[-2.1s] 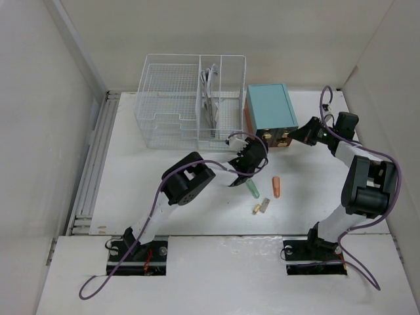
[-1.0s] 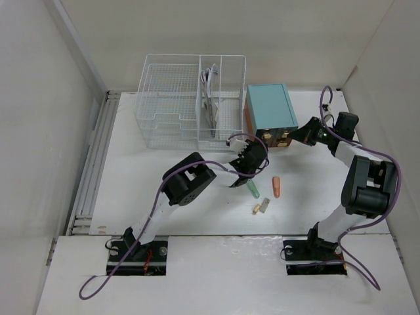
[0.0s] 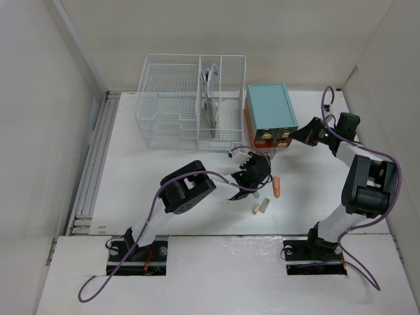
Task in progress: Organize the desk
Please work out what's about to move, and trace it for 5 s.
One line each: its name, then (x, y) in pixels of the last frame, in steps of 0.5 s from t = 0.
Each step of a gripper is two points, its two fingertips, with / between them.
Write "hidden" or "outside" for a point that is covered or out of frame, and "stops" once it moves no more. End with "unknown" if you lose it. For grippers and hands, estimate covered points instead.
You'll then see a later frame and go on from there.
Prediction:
robot's left gripper: (265, 159)/(268, 157) (267, 167)/(269, 165) (270, 182)/(271, 181) (262, 175)/(274, 171) (252, 204)/(259, 206) (209, 225)/(230, 222) (201, 231)/(217, 231) (200, 232)/(216, 232) (201, 232)/(217, 232) (205, 232)/(222, 232) (224, 221)/(244, 222)
robot's right gripper: (289, 135)/(289, 135) (290, 133)/(290, 133) (292, 137)/(292, 137) (296, 143)/(305, 137) (303, 164)/(306, 159) (288, 199)/(284, 187) (268, 206)/(262, 196) (268, 204)/(261, 196) (268, 207)/(263, 200) (266, 205)/(264, 202) (271, 164)/(272, 160)

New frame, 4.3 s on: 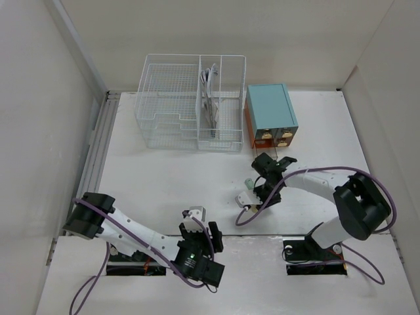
grey eraser: hidden hidden (285, 144) (281, 146) (280, 148) (277, 148) (269, 149) (263, 150) hidden hidden hidden
robot's left gripper: (203, 232)/(220, 232) (219, 228)/(240, 229) (246, 203)/(258, 205) (254, 201)/(265, 204) (250, 206)/(259, 209) (253, 205)/(256, 206) (254, 184)/(258, 185) (248, 165)/(251, 165) (262, 148)/(266, 149) (267, 148)/(270, 148) (260, 145)/(269, 146)
robot's right gripper: (267, 207)/(263, 202) (265, 182)/(265, 178) (288, 148)/(290, 145) (282, 151)/(284, 149) (281, 153)/(283, 151) (279, 153)/(281, 150) (272, 151)/(273, 150) (265, 149)/(270, 145) (287, 135)/(287, 135) (290, 141)/(290, 141) (290, 144)/(290, 144)

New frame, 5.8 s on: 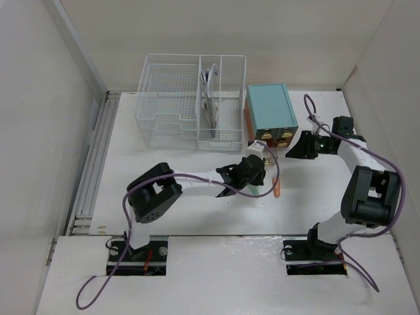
clear drawer with gold handle A: (266, 155) (265, 151) (265, 147) (264, 142) (263, 140) (262, 139) (263, 143) (263, 147) stops
clear drawer with gold handle B: (281, 138) (281, 138) (281, 138) (281, 138) (281, 138) (281, 139) (282, 146) (284, 153) stops
robot's left gripper: (261, 173)/(264, 174) (258, 167)/(264, 168) (256, 161)/(263, 162) (256, 151)/(262, 152) (254, 148)/(261, 148) (255, 149)/(262, 149) (250, 159)/(263, 160) (254, 159)/(269, 161) (251, 167)/(266, 169) (249, 168)/(265, 171) (241, 183)/(253, 185)
robot's right gripper: (286, 155)/(289, 155) (283, 149)/(287, 152) (283, 146)/(289, 150) (281, 148)/(286, 153) (278, 142)/(282, 148) (278, 142)/(280, 146) (280, 152)/(283, 155) (282, 164)/(285, 167) (282, 168)/(286, 171) (282, 172)/(285, 174) (286, 157)/(288, 153)

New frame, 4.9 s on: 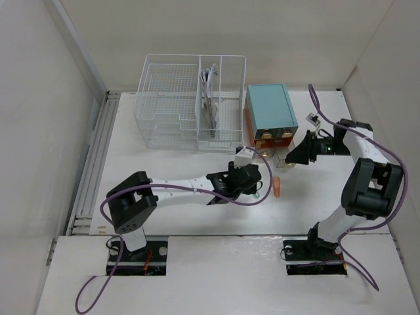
robot's left gripper: (242, 180)/(254, 183) (249, 191)/(261, 190) (244, 187)/(255, 183) (246, 186)/(251, 184) (240, 185)/(246, 184) (213, 188)/(220, 187) (215, 188)/(221, 188) (214, 187)/(221, 186) (213, 187)/(219, 186) (215, 187)/(222, 187) (232, 185)/(238, 185)
robot's right gripper: (285, 160)/(287, 157) (298, 129)/(311, 120) (302, 133)/(312, 128) (297, 148)/(309, 142) (291, 161)/(300, 149) (301, 190)/(296, 177) (284, 186)/(276, 176) (281, 184)/(273, 176) (285, 192)/(276, 184) (282, 191)/(278, 187) (278, 168)/(276, 163)

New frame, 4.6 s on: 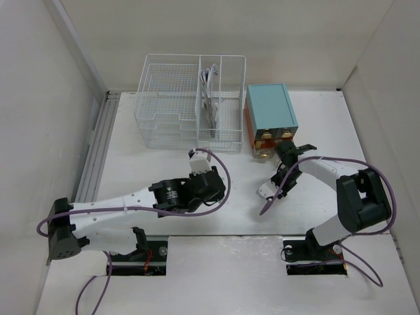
green highlighter: hidden (249, 180) (255, 174) (261, 166) hidden hidden hidden (282, 154) stops
robot's left gripper: (217, 187)/(224, 187) (236, 182)/(242, 183) (256, 168)/(262, 169) (260, 162)/(266, 162) (273, 154)/(279, 155) (282, 147)/(288, 148) (282, 144)/(288, 145) (281, 144)/(289, 145) (278, 150)/(280, 150) (261, 172)/(263, 173) (265, 152)/(267, 152)
robot's right gripper: (280, 191)/(276, 188) (279, 164)/(277, 159) (281, 149)/(282, 144) (282, 146)/(286, 137) (294, 139)/(294, 139) (303, 144)/(303, 144) (307, 147)/(307, 147) (307, 149)/(307, 149) (304, 154)/(304, 154) (299, 163)/(299, 163) (289, 160)/(289, 160)

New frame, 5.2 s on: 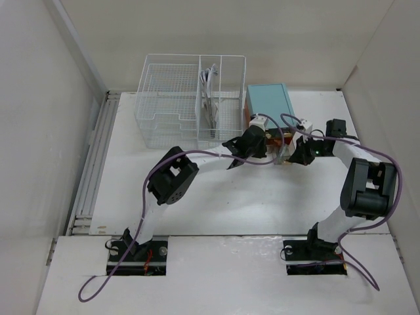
clear drawer with gold handle B: (283, 152) (282, 144) (282, 140) (282, 140) (282, 140) (282, 142) (282, 142) (282, 142) (281, 139) stops
robot's left gripper: (264, 149)/(266, 150) (263, 146)/(265, 146) (261, 147)/(263, 148) (257, 153)/(260, 154) (263, 153)/(268, 154) (260, 162)/(280, 170) (240, 163)/(264, 173) (217, 169)/(241, 176) (215, 176)/(238, 182) (214, 178)/(237, 184) (215, 165)/(240, 174)
robot's right gripper: (289, 160)/(289, 160) (288, 151)/(288, 151) (286, 147)/(286, 147) (285, 147)/(285, 147) (286, 145)/(286, 145) (290, 152)/(290, 152) (296, 152)/(296, 152) (287, 154)/(287, 154) (287, 146)/(287, 146) (289, 151)/(289, 151) (295, 137)/(314, 125)

